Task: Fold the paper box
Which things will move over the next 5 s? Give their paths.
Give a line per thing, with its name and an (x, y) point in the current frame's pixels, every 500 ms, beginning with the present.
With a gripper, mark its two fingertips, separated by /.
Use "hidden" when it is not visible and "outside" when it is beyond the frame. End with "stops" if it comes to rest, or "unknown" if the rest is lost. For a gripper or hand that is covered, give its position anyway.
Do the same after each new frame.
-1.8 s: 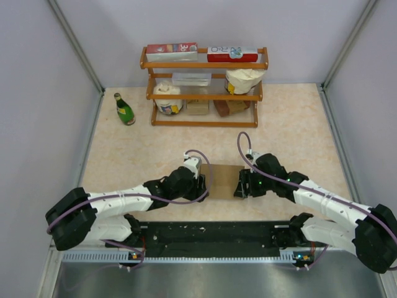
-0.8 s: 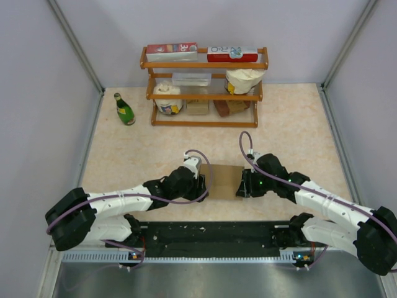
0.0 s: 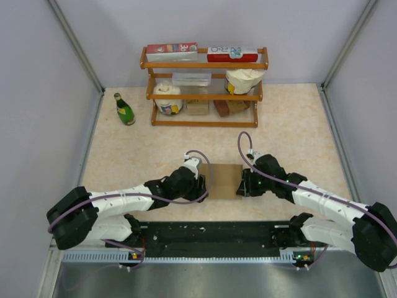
robot's left gripper: (197, 191)/(208, 194) (197, 191)/(208, 194) (198, 191)/(208, 194) (198, 190)/(208, 194) (198, 190)/(208, 194) (195, 189)/(206, 193) (193, 184)/(206, 188) (190, 182)/(203, 185) (207, 187)/(212, 189) (216, 193)/(216, 193) (218, 194)/(218, 194)
robot's right gripper: (237, 193)/(242, 192) (236, 191)/(245, 189) (240, 175)/(247, 174) (239, 169)/(240, 168) (237, 169)/(238, 169) (236, 169)/(237, 169) (235, 169)/(236, 169) (235, 169)/(236, 169) (236, 162)/(237, 162) (235, 144)/(235, 144) (235, 151)/(235, 151)

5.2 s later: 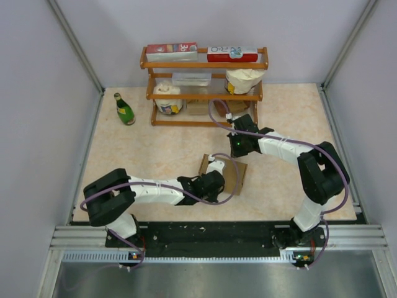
robot's left gripper: (217, 194)/(217, 194) (216, 190)/(216, 190) (216, 189)/(216, 189) (212, 191)/(212, 191) (192, 178)/(192, 178) (197, 178)/(197, 178) (204, 176)/(204, 176) (207, 174)/(207, 174) (198, 180)/(198, 180) (216, 198)/(216, 198) (225, 204)/(225, 204)
robot's right gripper: (232, 156)/(232, 155) (230, 161)/(230, 161) (231, 167)/(231, 167) (237, 169)/(237, 169) (237, 157)/(238, 157) (233, 156)/(233, 156) (227, 160)/(228, 160) (226, 162)/(226, 161) (245, 170)/(246, 170) (249, 184)/(250, 184) (246, 188)/(246, 188)

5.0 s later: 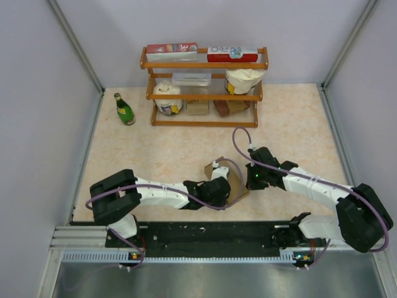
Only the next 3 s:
robot's left gripper: (225, 204)/(225, 204) (221, 201)/(221, 201) (219, 202)/(219, 202) (220, 201)/(220, 201) (191, 189)/(204, 191) (171, 174)/(194, 176) (168, 174)/(191, 177)
robot's right gripper: (246, 188)/(246, 188) (247, 198)/(247, 198) (248, 198)/(248, 198) (248, 197)/(249, 197) (252, 188)/(266, 190) (252, 168)/(272, 171) (250, 170)/(270, 171)

